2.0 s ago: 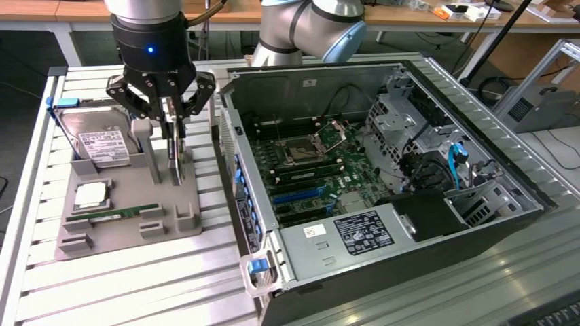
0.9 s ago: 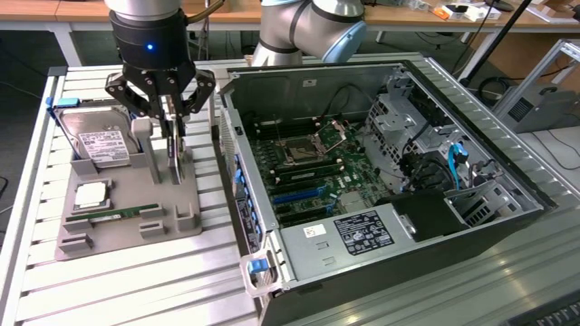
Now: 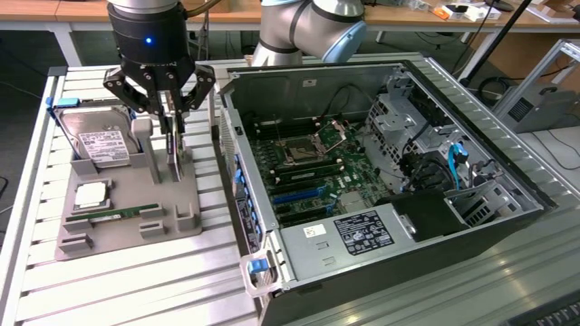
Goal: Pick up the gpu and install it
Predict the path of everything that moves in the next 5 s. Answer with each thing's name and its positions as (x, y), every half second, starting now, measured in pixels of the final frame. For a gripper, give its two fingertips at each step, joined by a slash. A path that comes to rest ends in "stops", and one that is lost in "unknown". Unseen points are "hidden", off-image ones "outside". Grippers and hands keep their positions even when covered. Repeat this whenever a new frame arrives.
graphics card: (174, 138) (174, 136) (173, 134) (173, 133) (173, 132) (172, 131) (172, 130) stops
gripper: (179, 126)/(167, 127) (179, 124)/(166, 125) (178, 122)/(166, 123) (178, 121)/(166, 122) (178, 121)/(166, 122) (178, 120)/(165, 121) (178, 119)/(165, 120) stops

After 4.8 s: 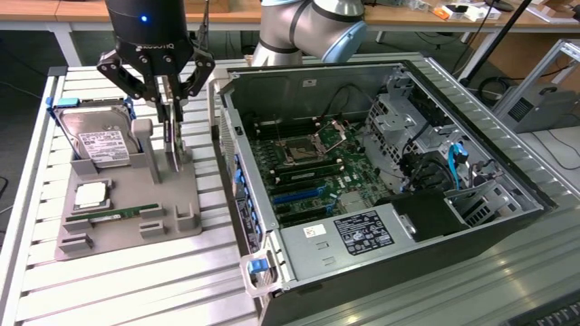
graphics card: (171, 126) (171, 125) (171, 125) (171, 124) (171, 123) (170, 122) (170, 121) (170, 121) (170, 119) (169, 115) (169, 112)
gripper: (177, 115)/(164, 116) (177, 115)/(164, 115) (177, 114)/(164, 115) (177, 113)/(164, 114) (176, 112)/(164, 113) (176, 112)/(164, 112) (176, 111)/(164, 112) (176, 110)/(163, 111) (176, 109)/(163, 110) (175, 105)/(162, 105) (175, 102)/(162, 103)

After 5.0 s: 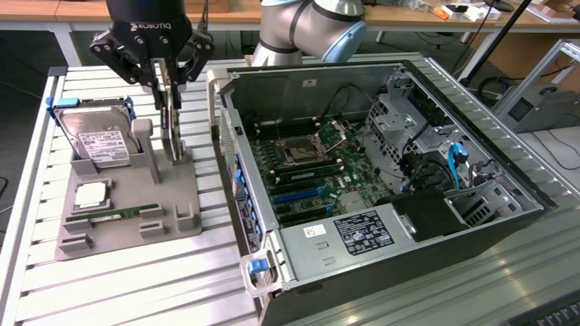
graphics card: (169, 112) (169, 112) (169, 111) (169, 110) (169, 110) (168, 108) (168, 106) (167, 104) stops

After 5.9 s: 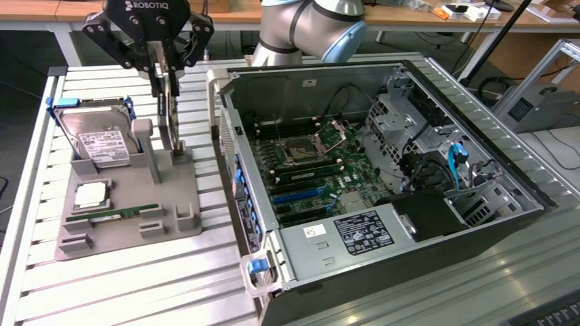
graphics card: (166, 99) (166, 97) (166, 96) (165, 94) (165, 93) (165, 93) (166, 93) (168, 94) (170, 95) (173, 95) (177, 96)

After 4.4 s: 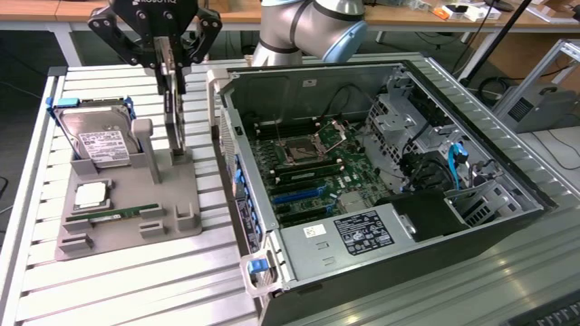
graphics card: (172, 95) (176, 96) (181, 97) (185, 97) (189, 98) (194, 99) (199, 99) (204, 100) (208, 101) (212, 101) (215, 102)
gripper: (179, 88)/(165, 89) (181, 89)/(167, 89) (185, 89)/(171, 90) (189, 89)/(175, 90) (195, 91)/(181, 92) (200, 92)/(186, 93) (204, 93)/(191, 94) (209, 94)/(195, 95) (213, 95)/(199, 95) (217, 95)/(204, 96) (220, 95)/(207, 96)

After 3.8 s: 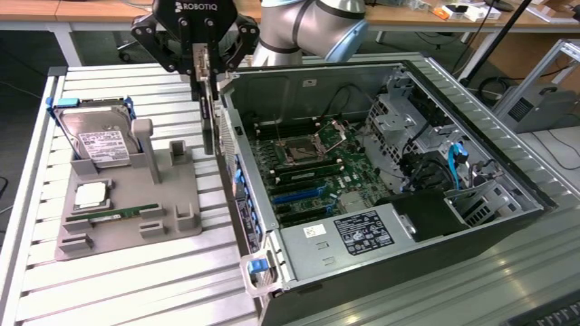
graphics card: (207, 101) (210, 101) (214, 101) (217, 102) (221, 102) (225, 103) (229, 103) (233, 103) (236, 103) (240, 103) (243, 103)
gripper: (211, 94)/(198, 95) (216, 95)/(202, 96) (219, 95)/(206, 96) (223, 95)/(209, 96) (226, 95)/(213, 96) (229, 95)/(216, 96) (233, 95)/(220, 96) (236, 95)/(223, 96) (239, 95)/(226, 96) (243, 95)/(231, 96) (247, 95)/(234, 95)

